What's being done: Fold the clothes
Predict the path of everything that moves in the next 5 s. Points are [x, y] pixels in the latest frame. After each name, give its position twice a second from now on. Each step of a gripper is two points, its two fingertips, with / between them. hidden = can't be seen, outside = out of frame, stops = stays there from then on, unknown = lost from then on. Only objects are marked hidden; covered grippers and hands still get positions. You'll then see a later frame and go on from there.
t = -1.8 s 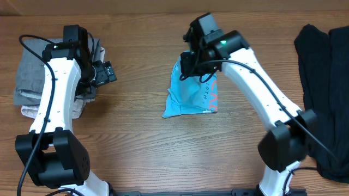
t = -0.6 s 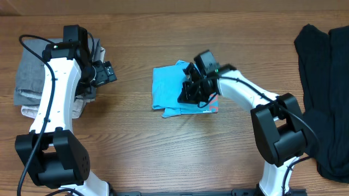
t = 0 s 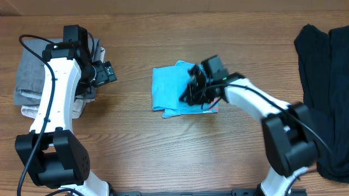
light blue printed T-shirt: [185, 89] [185, 89] [185, 89] [185, 89] [184, 89] [184, 89] [177, 79] [176, 80] [175, 80] [165, 79] [151, 72]
robot's left gripper: [86, 91]/[112, 80] [86, 91]/[112, 80] [86, 87]/[111, 76] [115, 72]/[119, 70] [191, 104]/[191, 104] [176, 113]/[176, 113] [139, 84]/[146, 83] [132, 69]/[139, 68] [199, 71]/[199, 71] [183, 100]/[183, 100] [158, 93]/[160, 93]
robot's right gripper: [180, 98]/[180, 98] [189, 74]/[190, 74] [190, 72]/[199, 72] [268, 38]/[291, 50] [282, 40]/[305, 54] stops

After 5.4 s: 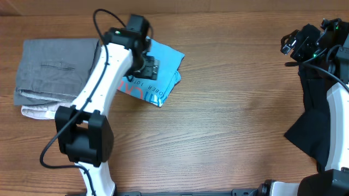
light blue printed T-shirt: [151, 72] [151, 72] [151, 72] [151, 72] [151, 72] [150, 72] [135, 68] [111, 63] [87, 57] [75, 61] [66, 68]
robot's left gripper: [130, 74]/[152, 75] [126, 69]/[146, 72] [127, 62]/[146, 65] [132, 47]/[152, 51] [136, 52]/[154, 56] [146, 54]/[146, 54] [135, 52]/[135, 52] [112, 38]/[112, 38] [84, 30]/[85, 30] [55, 44]/[56, 44] [20, 69]/[42, 65]

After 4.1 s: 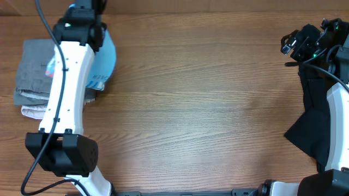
light blue printed T-shirt: [82, 56] [73, 62] [64, 69] [57, 75] stops
robot's left gripper: [78, 31]/[79, 32] [52, 50]/[53, 50] [14, 72]/[37, 66] [10, 65]/[25, 52] [77, 80]/[77, 79] [79, 82]/[79, 82] [72, 89]/[72, 88] [51, 60]/[51, 60] [55, 71]/[55, 71] [45, 45]/[46, 45] [103, 39]/[123, 33]

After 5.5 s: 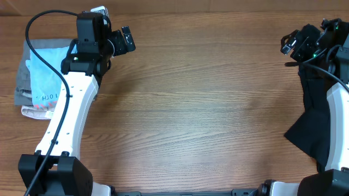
robot's right gripper: [282, 40]/[305, 54] [282, 40]/[304, 55] [268, 80]/[303, 70] [284, 148]/[317, 133] [257, 119]/[286, 109] [248, 109]/[274, 105] [245, 110]/[271, 107] [243, 111]/[269, 110] stops

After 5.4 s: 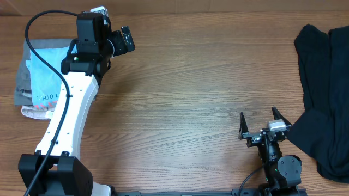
robot's left gripper: [102, 41]/[129, 34] [90, 50]/[121, 42] [48, 82]/[89, 76] [63, 126]/[98, 118] [74, 123]/[102, 115] [78, 112]/[104, 106] [83, 115]/[109, 109] [88, 116]/[118, 114] stops

